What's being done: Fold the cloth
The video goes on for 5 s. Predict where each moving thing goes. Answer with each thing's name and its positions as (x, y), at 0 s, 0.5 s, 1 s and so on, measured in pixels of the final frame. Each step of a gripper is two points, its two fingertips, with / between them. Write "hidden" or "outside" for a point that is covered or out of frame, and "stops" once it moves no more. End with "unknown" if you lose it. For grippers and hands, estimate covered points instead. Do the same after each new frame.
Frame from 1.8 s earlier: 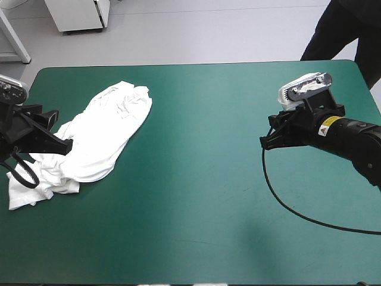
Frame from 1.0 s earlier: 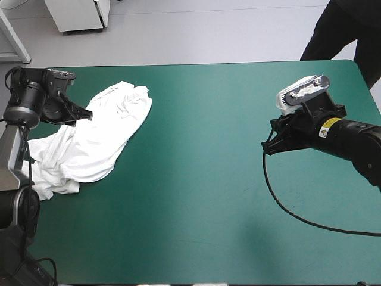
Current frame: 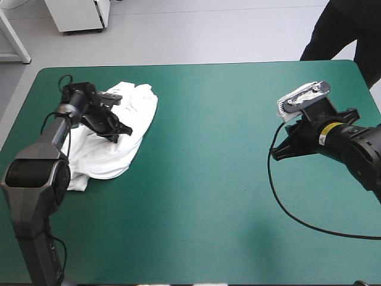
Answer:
white T-shirt: (101, 142) (158, 156) (194, 170) stops
left gripper: (114, 141)/(117, 142) (179, 163)/(183, 164) (208, 170)/(219, 173) (157, 163)/(176, 165) (106, 186)/(121, 175) (108, 191)/(119, 179) (113, 189)/(118, 184) (119, 189)/(122, 187) (123, 190)/(126, 188) stops
right gripper: (286, 130)/(288, 127) (294, 143)/(296, 140) (296, 148)/(298, 145) (291, 153)/(295, 147) (276, 170)/(287, 154) (271, 176)/(285, 156) (267, 173)/(281, 153) (264, 157)/(270, 140) (259, 145)/(258, 129) (252, 143)/(253, 130) (255, 144)/(255, 137)

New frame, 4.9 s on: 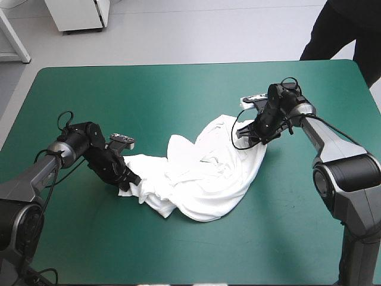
white T-shirt: (196, 170) (198, 170) (191, 151) (185, 132) (185, 146) (182, 190) (194, 173) (194, 169) stops
left gripper: (124, 191)/(127, 189) (126, 191)/(129, 189) (104, 146)/(107, 147) (82, 100)/(83, 103) (44, 86)/(46, 90) (19, 80)/(22, 84) (108, 76)/(110, 78) (129, 96)/(132, 96) (132, 107)/(139, 106) (126, 127)/(137, 122) (114, 165)/(125, 158)
right gripper: (252, 144)/(253, 136) (263, 142)/(265, 138) (281, 109)/(283, 105) (299, 75)/(301, 71) (329, 52)/(331, 47) (343, 58)/(346, 52) (276, 78)/(277, 75) (257, 92)/(260, 90) (259, 105)/(260, 100) (275, 112)/(274, 100) (303, 132)/(303, 117)

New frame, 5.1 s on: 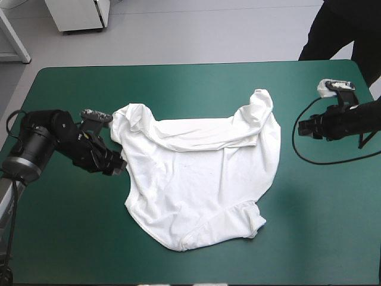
white T-shirt: (195, 170) (195, 170) (195, 170) (196, 170) (196, 169) (197, 169) (197, 170) (204, 164) (176, 133) (177, 142) (187, 162)
left gripper: (111, 174)/(122, 166) (121, 188)/(129, 181) (130, 201)/(136, 195) (133, 201)/(139, 197) (137, 200)/(141, 198) (139, 202)/(143, 200) (139, 205)/(143, 203) (127, 159)/(130, 156) (58, 82)/(61, 85) (60, 72)/(63, 76) (82, 80)/(84, 83)
right gripper: (310, 136)/(310, 122) (304, 145)/(302, 130) (299, 154)/(294, 138) (291, 147)/(286, 132) (283, 140)/(278, 126) (276, 137)/(272, 126) (271, 140)/(271, 136) (281, 119)/(283, 116) (335, 61)/(337, 57) (332, 67)/(334, 63) (312, 91)/(315, 87)

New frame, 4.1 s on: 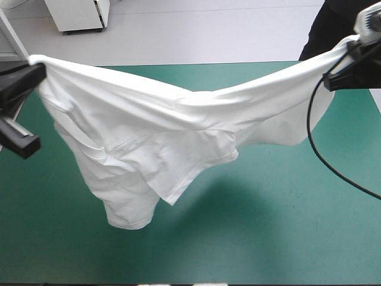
white T-shirt: (168, 126) (179, 146) (189, 166) (195, 176) (196, 173) (196, 173) (196, 173) (196, 173) (196, 173) (196, 173) (191, 171)
left gripper: (43, 66)/(45, 70) (65, 74)/(67, 77) (86, 82)/(89, 84) (110, 89)/(113, 91) (125, 97)/(128, 97) (129, 104)/(135, 98) (126, 110)/(135, 102) (117, 144)/(129, 135) (105, 154)/(117, 144) (110, 162)/(119, 150) (105, 160)/(111, 151)
right gripper: (347, 48)/(349, 44) (328, 72)/(330, 68) (309, 95)/(311, 92) (286, 109)/(288, 107) (267, 109)/(269, 107) (263, 112)/(266, 106) (283, 97)/(282, 83) (298, 101)/(295, 81) (284, 124)/(290, 106) (270, 135)/(277, 118) (270, 137)/(276, 119)

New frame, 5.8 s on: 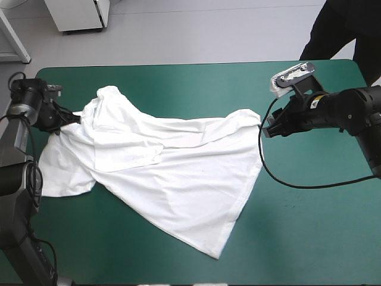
white T-shirt: (155, 161) (133, 153) (133, 153) (133, 153) (133, 153) (133, 153) (133, 153) (133, 153) (133, 153) (133, 155) (133, 156)
left gripper: (58, 132)/(61, 130) (41, 116)/(45, 114) (49, 114)/(56, 110) (85, 139)/(96, 130) (137, 207)/(150, 189) (152, 250)/(165, 236) (161, 257)/(175, 248) (166, 249)/(175, 244) (167, 244)/(170, 242) (169, 246)/(173, 244) (171, 248)/(175, 246)
right gripper: (266, 133)/(274, 114) (249, 139)/(256, 120) (248, 138)/(255, 119) (251, 140)/(257, 121) (255, 143)/(262, 123) (256, 144)/(263, 123) (255, 143)/(262, 123) (253, 141)/(260, 121) (246, 133)/(252, 115) (233, 123)/(233, 109) (232, 128)/(229, 117)

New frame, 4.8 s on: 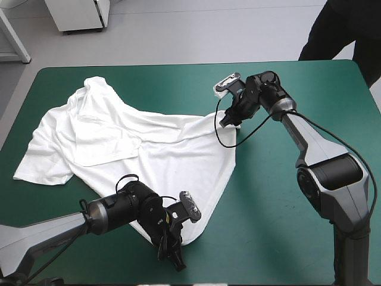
white T-shirt: (133, 156) (133, 156) (133, 156) (139, 149) (172, 138) (210, 111) (209, 123) (192, 85) (194, 74) (200, 71) (205, 79)
left gripper: (171, 248)/(175, 246) (171, 248)/(175, 246) (171, 247)/(175, 245) (163, 220)/(166, 217) (116, 134)/(118, 136) (29, 55)/(32, 58) (9, 11)/(12, 13) outside outside (123, 32)/(126, 33) (128, 52)/(131, 54)
right gripper: (232, 127)/(228, 113) (231, 129)/(229, 121) (227, 128)/(228, 124) (240, 105)/(242, 102) (294, 68)/(296, 65) outside outside outside outside (278, 68)/(280, 66) (278, 77)/(280, 74)

